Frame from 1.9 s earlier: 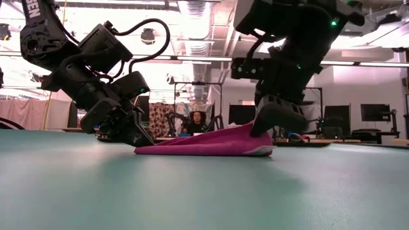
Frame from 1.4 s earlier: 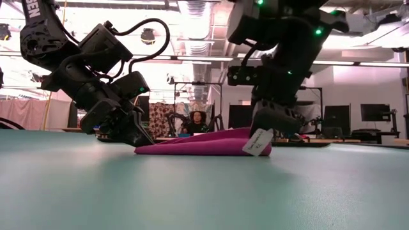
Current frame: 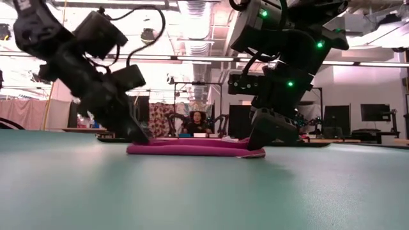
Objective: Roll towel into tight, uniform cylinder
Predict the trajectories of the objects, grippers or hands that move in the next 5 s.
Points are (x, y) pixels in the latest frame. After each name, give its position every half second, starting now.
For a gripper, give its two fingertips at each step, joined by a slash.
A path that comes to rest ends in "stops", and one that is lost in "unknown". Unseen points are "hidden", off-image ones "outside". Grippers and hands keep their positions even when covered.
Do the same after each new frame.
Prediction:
magenta towel with white tag: (196, 148) (196, 148) (196, 148) (196, 148) (197, 148) (202, 148) (206, 146) (203, 147) (197, 149) stops
robot's left gripper: (149, 139)/(149, 139) (146, 149)/(146, 150) (143, 127)/(142, 129) (156, 110)/(156, 110) (159, 147)/(159, 147) (153, 155)/(153, 155) (153, 156)/(153, 156) (153, 156)/(153, 156) (153, 156)/(153, 156) (152, 130)/(150, 131) (154, 129)/(140, 139)
robot's right gripper: (248, 160)/(248, 159) (248, 161)/(249, 160) (248, 161)/(249, 160) (248, 161)/(248, 160) (247, 161)/(247, 160) (247, 139)/(247, 138) (232, 99)/(232, 99) (235, 128)/(235, 128) (236, 160)/(236, 160) (246, 173)/(246, 173) (246, 174)/(247, 174)

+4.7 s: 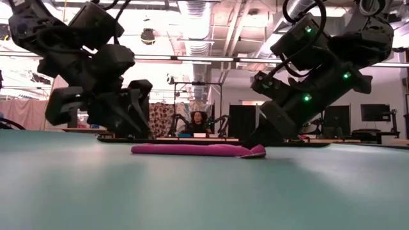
magenta towel with white tag: (198, 150) (199, 150) (200, 150) (200, 150) (197, 148) (195, 145) (199, 139) (207, 146) (213, 144) (225, 146) (230, 146)
robot's left gripper: (148, 128)/(142, 131) (153, 138)/(137, 151) (150, 158)/(135, 170) (142, 165)/(136, 170) (138, 159)/(138, 159) (159, 131)/(159, 131) (165, 124)/(165, 124) (168, 146)/(168, 146) (172, 138)/(172, 138) (181, 146)/(181, 146) (179, 154)/(179, 154)
robot's right gripper: (246, 173)/(246, 173) (246, 175)/(246, 175) (247, 176)/(247, 176) (247, 177)/(247, 177) (247, 178)/(248, 178) (249, 183)/(249, 183) (252, 185)/(252, 185) (253, 186)/(253, 186) (254, 188)/(254, 188) (256, 190)/(256, 190) (260, 163)/(260, 163)

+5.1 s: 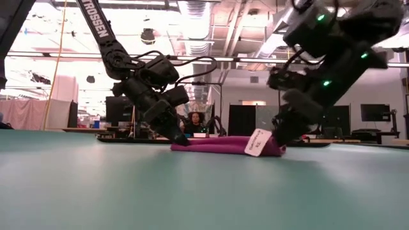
magenta towel with white tag: (230, 146) (235, 142) (235, 142) (233, 143) (226, 146) (220, 146) stops
robot's left gripper: (179, 154)/(179, 154) (179, 154)/(179, 154) (179, 155)/(179, 155) (179, 154)/(179, 154) (180, 154)/(180, 154) (177, 136)/(177, 136) (177, 127)/(176, 127) (177, 139)/(176, 140) (191, 113)/(189, 112) (184, 123)/(184, 123) (185, 149)/(185, 149)
robot's right gripper: (268, 156)/(268, 156) (255, 120)/(256, 120) (247, 135)/(247, 135) (248, 132)/(249, 132) (260, 147)/(260, 147) (258, 173)/(259, 172) stops

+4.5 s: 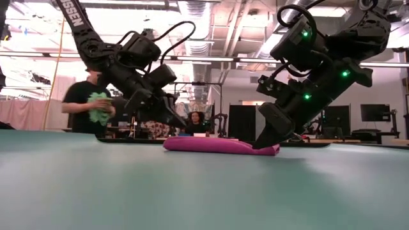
magenta towel with white tag: (220, 145) (217, 146) (215, 148) (213, 149) (212, 151) (209, 150) (206, 150) stops
robot's left gripper: (184, 123)/(184, 123) (185, 149)/(185, 149) (172, 165)/(172, 165) (152, 174)/(152, 174) (142, 178)/(142, 178) (135, 159)/(135, 159) (136, 122)/(121, 126) (147, 142)/(130, 156) (147, 163)/(134, 177) (152, 138)/(147, 148) (151, 115)/(141, 124)
robot's right gripper: (259, 174)/(259, 174) (259, 175)/(260, 175) (263, 180)/(263, 180) (268, 186)/(268, 186) (277, 195)/(277, 194) (276, 194)/(276, 194) stops

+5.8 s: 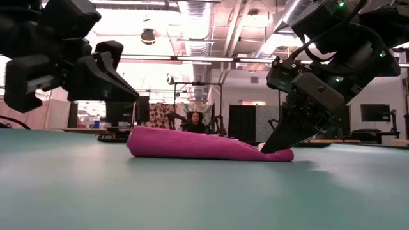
magenta towel with white tag: (202, 146) (209, 147) (216, 149) (221, 149) stops
robot's left gripper: (139, 95)/(138, 95) (154, 126)/(154, 126) (158, 157)/(158, 157) (150, 168)/(150, 168) (151, 167)/(151, 167) (153, 162)/(153, 162) (155, 114)/(153, 115) (161, 131)/(142, 146) (170, 149)/(155, 167) (168, 160)/(156, 176) (159, 170)/(159, 171)
robot's right gripper: (274, 192)/(274, 192) (274, 192)/(274, 192) (274, 192)/(274, 191) (281, 148)/(281, 148) (239, 122)/(239, 122) (252, 176)/(252, 176) (255, 184)/(256, 184) stops

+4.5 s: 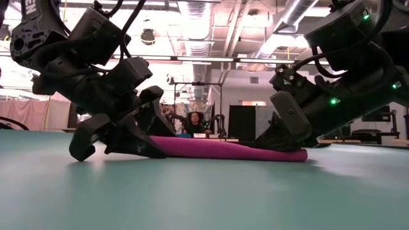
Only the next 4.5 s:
magenta towel with white tag: (223, 149) (224, 149) (220, 146) (216, 143) (223, 148) (229, 149) (232, 146) stops
robot's left gripper: (168, 160)/(156, 176) (159, 170)/(159, 171) (160, 152)/(160, 152) (175, 131)/(175, 131) (173, 143)/(173, 143) (169, 165)/(169, 165) (167, 167)/(167, 167) stops
robot's right gripper: (254, 185)/(254, 185) (254, 185)/(254, 185) (250, 187)/(250, 187) (251, 194)/(251, 194) (249, 194)/(250, 194) (251, 184)/(251, 184) (268, 126)/(268, 126) (276, 114)/(277, 113) (281, 140)/(284, 133) (279, 144)/(283, 137)

